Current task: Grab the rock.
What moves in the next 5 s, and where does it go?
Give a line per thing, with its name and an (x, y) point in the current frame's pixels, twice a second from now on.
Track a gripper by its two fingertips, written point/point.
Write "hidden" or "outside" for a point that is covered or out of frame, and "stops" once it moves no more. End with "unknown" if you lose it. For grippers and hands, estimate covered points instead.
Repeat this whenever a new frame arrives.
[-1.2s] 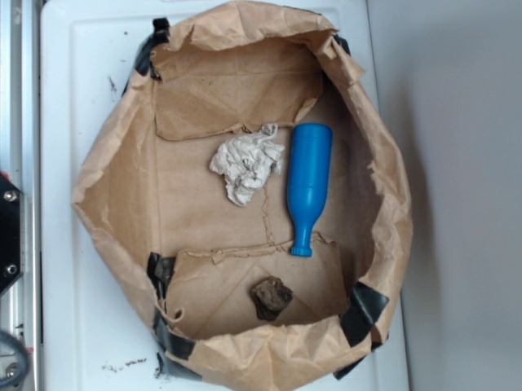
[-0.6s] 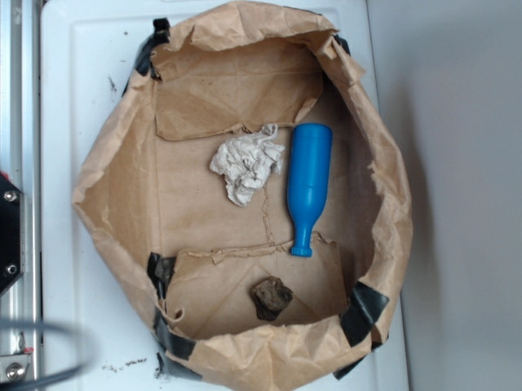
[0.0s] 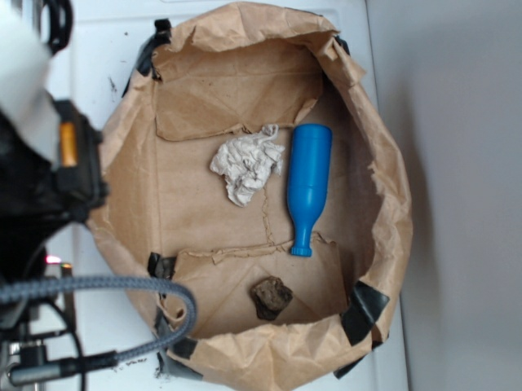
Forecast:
black robot gripper: outside (167, 191)/(179, 130) (267, 200)/(281, 140) (228, 249)/(243, 193) (206, 279)/(220, 224) (269, 254)/(284, 199) (317, 229)/(333, 174) (272, 248)/(291, 194) (249, 282)/(271, 231) (260, 309)/(283, 268) (258, 299)/(276, 271)

